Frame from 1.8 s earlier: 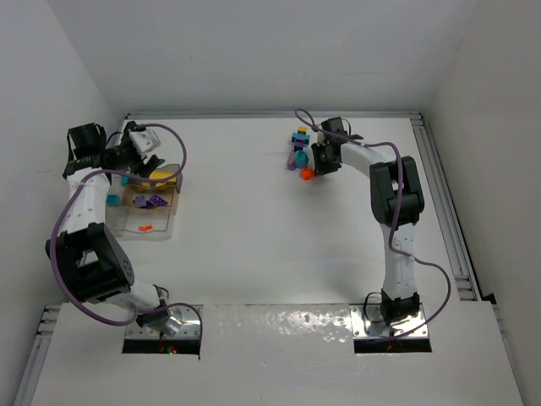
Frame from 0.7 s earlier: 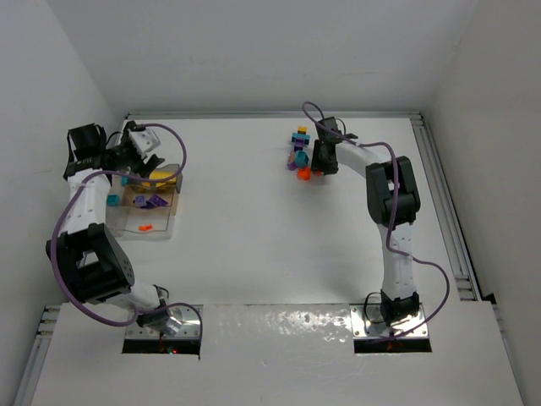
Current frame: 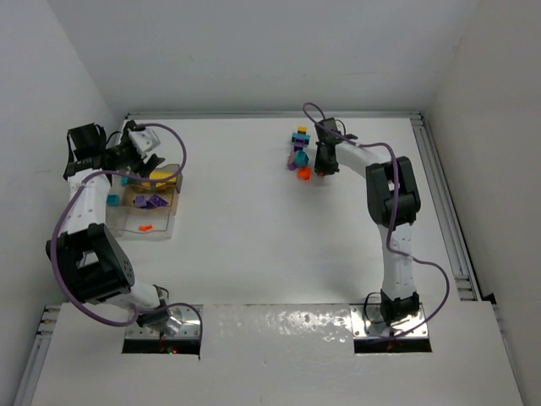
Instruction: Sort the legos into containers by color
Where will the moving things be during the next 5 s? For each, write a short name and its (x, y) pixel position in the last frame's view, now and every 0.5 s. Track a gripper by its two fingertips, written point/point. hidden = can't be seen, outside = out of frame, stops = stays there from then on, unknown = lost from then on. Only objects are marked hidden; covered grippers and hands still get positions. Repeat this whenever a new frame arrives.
tiny orange lego: (320, 174) (278, 177) (241, 180) (234, 181) (234, 184) (226, 185) (183, 197) (152, 220) (159, 232) stops
robot's left gripper: (152, 139)/(164, 157) (186, 149)/(191, 170) (231, 167)/(229, 182) (237, 178)/(235, 184) (237, 181)/(236, 183) (231, 180)/(231, 182) (182, 188)/(182, 190) (145, 222)/(146, 224) (146, 207)/(148, 221) (152, 182)/(157, 197) (153, 180)/(158, 195)
robot's right gripper: (322, 172)/(325, 173) (312, 164)/(314, 163) (241, 180)/(242, 178) (237, 182)/(237, 180) (237, 184)/(237, 183) (235, 187)/(243, 175) (261, 176)/(274, 165) (263, 179)/(276, 167) (274, 175)/(277, 172) (305, 177)/(317, 175) (304, 178)/(313, 177)

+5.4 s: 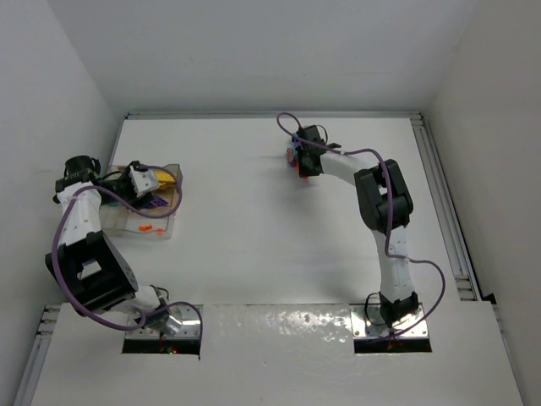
orange lego brick: (304, 177) (295, 198) (269, 193) (251, 190) (252, 191) (252, 191) (252, 192) (250, 193) stops
robot's left gripper: (153, 179)/(158, 195) (167, 178)/(172, 194) (227, 177)/(228, 194) (252, 183)/(252, 195) (251, 187)/(251, 194) (253, 186)/(253, 193) (254, 188)/(253, 193) (247, 193)/(246, 198) stops
robot's right gripper: (306, 173)/(308, 173) (296, 198)/(298, 197) (261, 198)/(262, 196) (254, 193)/(254, 190) (254, 193)/(255, 190) (255, 191)/(256, 189) (255, 192)/(256, 189) (254, 198)/(254, 195) stops

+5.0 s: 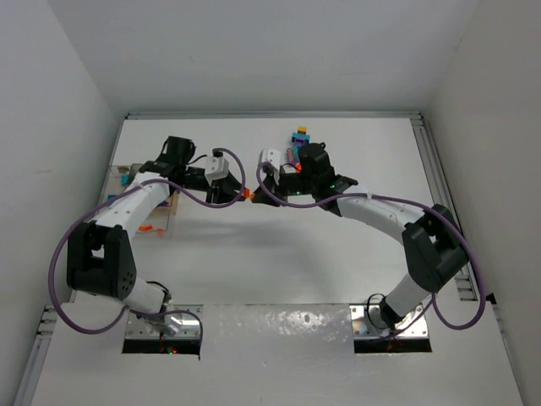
orange lego brick: (246, 193) (216, 194) (162, 202) (155, 216) (158, 220) (158, 220) (158, 220) (158, 220) (158, 220) (158, 220) hidden
small yellow lego: (252, 196) (271, 200) (273, 202) (272, 201) (271, 201) hidden hidden hidden (288, 220) (283, 218) (269, 211)
robot's left gripper: (244, 191)/(244, 196) (238, 187)/(238, 192) (162, 193)/(163, 198) (144, 204)/(151, 223) (177, 175)/(178, 192) (209, 171)/(210, 188) (208, 167)/(211, 186) (207, 164)/(210, 183) stops
robot's right gripper: (254, 196)/(255, 194) (270, 202)/(271, 199) (273, 202)/(274, 200) (274, 201)/(274, 199) (265, 197)/(266, 195) (289, 221)/(291, 219) (288, 219)/(296, 210) (292, 222)/(300, 212) (295, 226)/(298, 216) (292, 222)/(295, 215) (291, 218)/(292, 216)

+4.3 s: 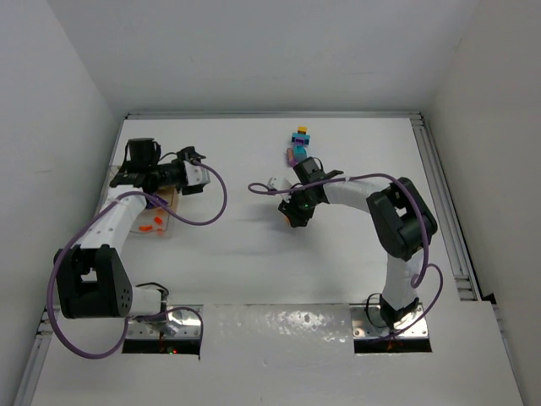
small yellow lego: (287, 220) (273, 213) (259, 206) (246, 200) (244, 200) (243, 199) (220, 186) hidden hidden (156, 176) hidden
robot's left gripper: (206, 160)/(209, 179) (205, 159)/(209, 178) (220, 170)/(219, 188) (244, 184)/(240, 197) (245, 197)/(241, 207) (244, 197)/(243, 199) (224, 184)/(223, 186) (163, 149)/(165, 150) (150, 164)/(152, 165) (139, 159)/(153, 163) (203, 154)/(211, 173)
robot's right gripper: (293, 224)/(296, 216) (292, 217)/(292, 215) (275, 207)/(276, 205) (250, 201)/(251, 199) (247, 199)/(248, 197) (247, 199)/(247, 197) (265, 203)/(266, 201) (277, 207)/(278, 205) (277, 204)/(278, 203) (277, 204)/(278, 202) (262, 184)/(263, 183)

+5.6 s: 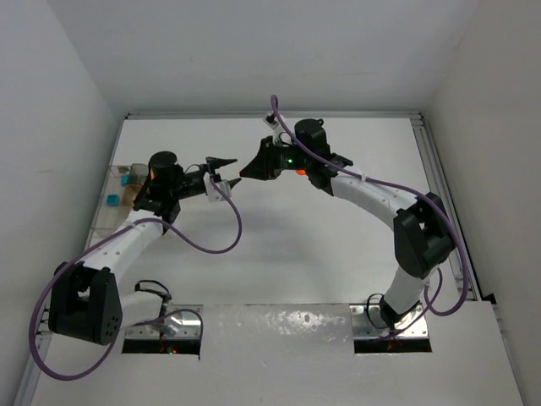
robot's left gripper: (238, 162)/(241, 176) (244, 166)/(246, 173) (243, 167)/(244, 171) (242, 168)/(243, 171) (242, 176)/(243, 177) (173, 186)/(173, 187) (148, 216)/(148, 218) (145, 199)/(151, 215) (147, 155)/(163, 166) (151, 166)/(167, 175) (150, 164)/(166, 173)
robot's right gripper: (242, 172)/(243, 171) (241, 171)/(242, 170) (240, 169)/(241, 168) (240, 170)/(241, 168) (245, 175)/(254, 172) (256, 181)/(269, 176) (260, 187)/(274, 180) (269, 185)/(276, 182) (308, 170)/(315, 169) (302, 163)/(317, 167) (301, 161)/(312, 166)

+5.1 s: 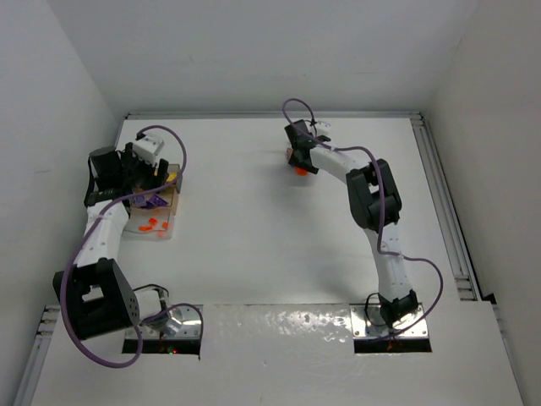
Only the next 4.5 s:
round orange lego: (302, 169) (302, 169) (297, 183) (264, 180) (243, 183) (242, 183) (243, 184) hidden (150, 220) (152, 223)
robot's left gripper: (150, 164)/(166, 173) (149, 164)/(166, 172) (159, 165)/(174, 176) (224, 174)/(225, 190) (240, 170)/(241, 182) (242, 178)/(242, 179) (240, 183)/(240, 184) (163, 184)/(163, 184) (139, 217)/(139, 217) (138, 207)/(142, 226)
robot's right gripper: (301, 162)/(313, 167) (303, 163)/(309, 166) (297, 176)/(303, 176) (254, 177)/(256, 173) (240, 180)/(242, 176) (241, 180)/(242, 176) (242, 181)/(249, 172) (260, 168)/(272, 161) (261, 173)/(273, 166) (266, 172)/(277, 166)

